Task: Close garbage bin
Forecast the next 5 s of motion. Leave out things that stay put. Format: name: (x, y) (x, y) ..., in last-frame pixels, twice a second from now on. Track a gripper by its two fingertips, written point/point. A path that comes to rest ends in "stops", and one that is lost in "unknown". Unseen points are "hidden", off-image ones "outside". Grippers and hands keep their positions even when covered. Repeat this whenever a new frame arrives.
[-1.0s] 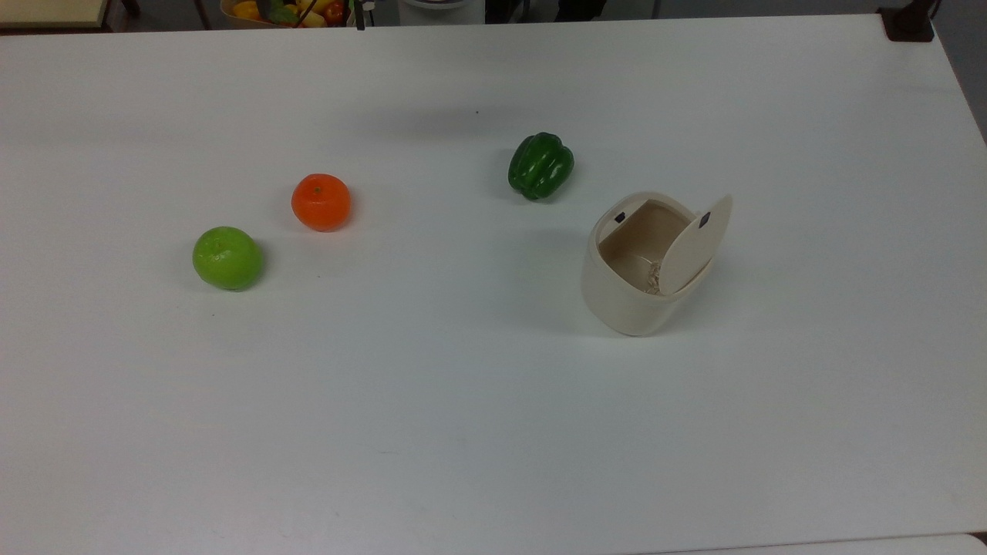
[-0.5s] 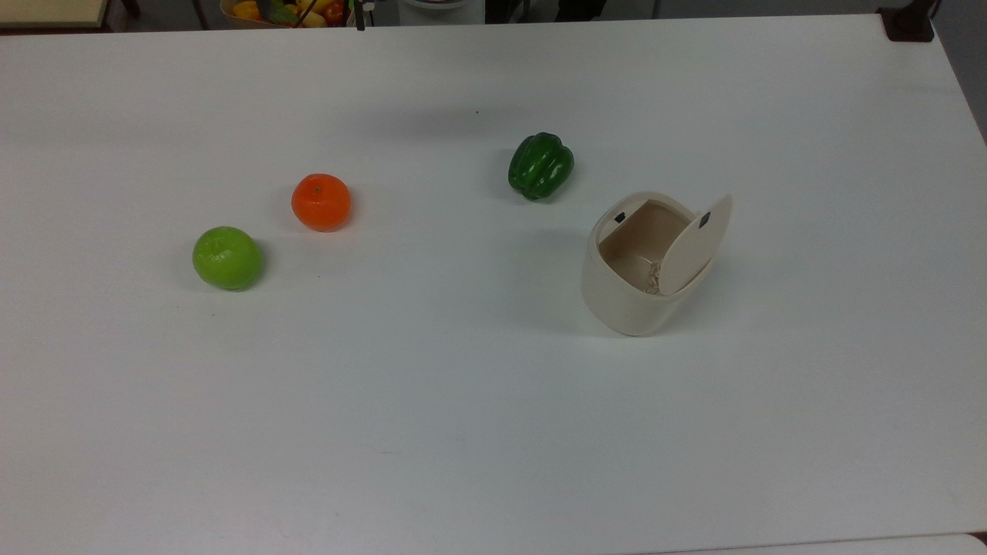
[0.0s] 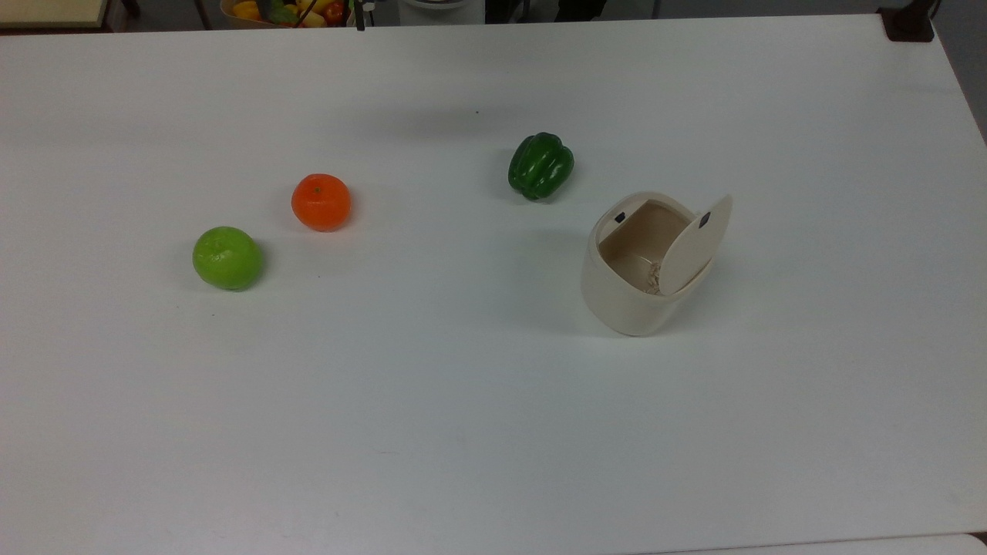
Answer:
gripper: (274, 16)/(360, 27) (275, 17)/(360, 28) (288, 25)/(350, 33) (317, 33)/(323, 34) (349, 76)/(349, 76) (495, 139)/(496, 139) (639, 212)/(639, 212) (727, 235)/(728, 235) (736, 238)/(737, 238) (714, 231)/(714, 231) (684, 219)/(685, 218)

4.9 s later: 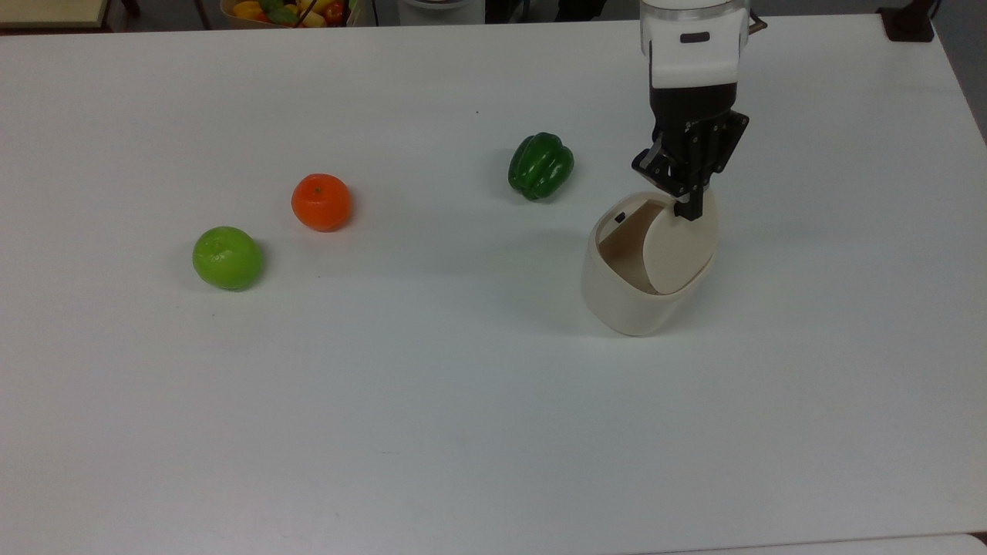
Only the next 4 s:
cream garbage bin lid: (680, 239) (666, 238) (656, 243) stops
gripper: (691, 219)/(692, 219) (655, 221)/(656, 221) (638, 222)/(639, 221) (635, 226)/(636, 225) (636, 226)/(637, 225) (624, 182)/(624, 181) (464, 104)/(465, 104) (337, 43)/(337, 43) (301, 41)/(343, 45)

